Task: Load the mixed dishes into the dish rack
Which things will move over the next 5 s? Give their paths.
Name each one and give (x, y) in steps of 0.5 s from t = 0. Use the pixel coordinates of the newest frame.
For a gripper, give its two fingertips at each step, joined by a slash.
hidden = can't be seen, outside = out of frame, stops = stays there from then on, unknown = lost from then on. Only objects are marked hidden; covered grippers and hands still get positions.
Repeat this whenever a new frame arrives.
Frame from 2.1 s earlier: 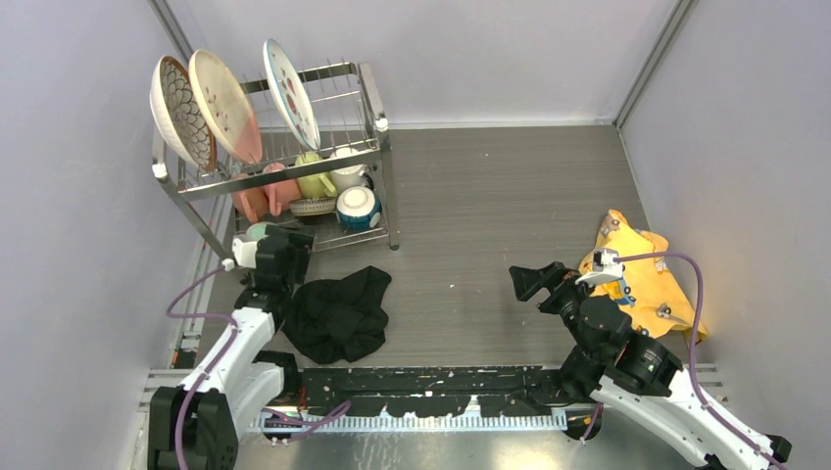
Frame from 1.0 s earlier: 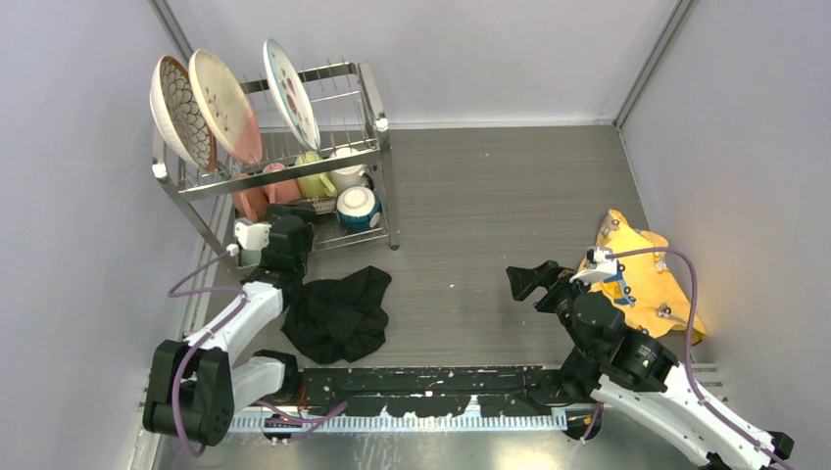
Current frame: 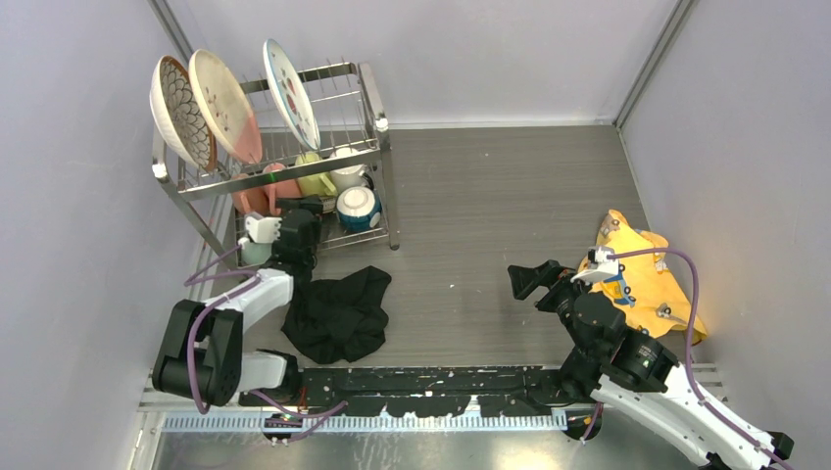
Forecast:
left gripper: (322, 203)/(308, 201) (322, 206)/(309, 202) (324, 217)/(311, 210) (326, 223)/(304, 207) (329, 221)/(300, 209) (334, 217)/(297, 212) (336, 218)/(297, 212) (340, 215)/(294, 212) (344, 207)/(292, 210) (354, 210)/(304, 213) (356, 211)/(305, 214)

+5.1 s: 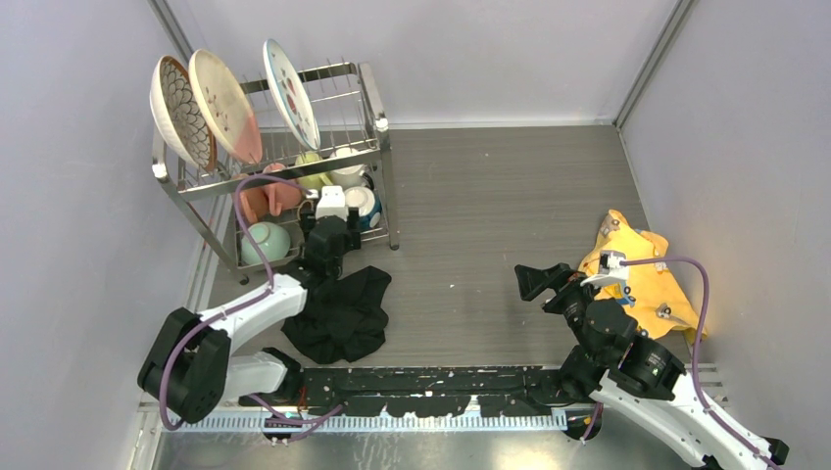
left gripper: (356, 212)/(305, 214) (345, 212)/(308, 208) (343, 210)/(306, 211) (339, 210)/(299, 216) (335, 212)/(291, 215) (348, 225)/(304, 207) (351, 230)/(306, 204) (355, 229)/(306, 201) (355, 230)/(306, 198) (350, 232)/(311, 198) (347, 232)/(312, 200)

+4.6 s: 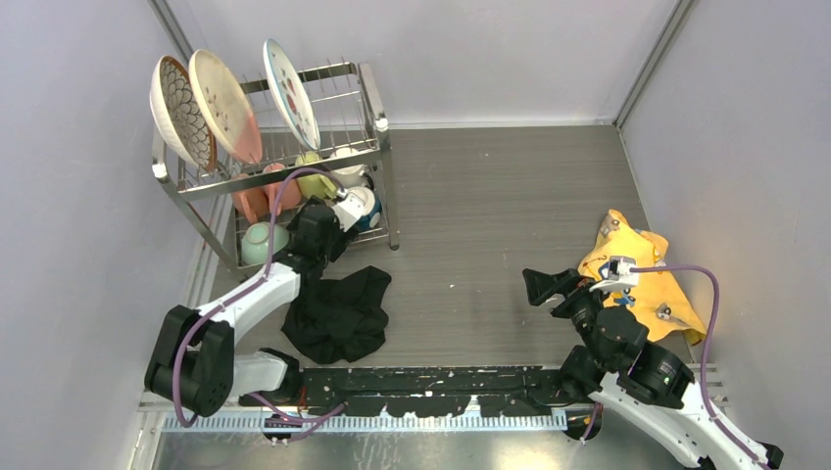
left gripper: (349, 232)/(312, 199) (347, 232)/(312, 200) (347, 234)/(310, 206) (345, 234)/(308, 208) (349, 233)/(309, 205) (359, 235)/(310, 200) (360, 246)/(310, 222) (356, 260)/(316, 268) (336, 269)/(304, 308) (320, 278)/(297, 321) (322, 284)/(300, 326)
right gripper: (523, 270)/(531, 304) (523, 270)/(531, 305) (523, 271)/(531, 305) (523, 271)/(531, 305) (523, 271)/(531, 305) (523, 271)/(531, 305) (524, 269)/(532, 302) (526, 263)/(534, 294) (528, 251)/(536, 281) (524, 252)/(534, 281) (522, 255)/(535, 286)

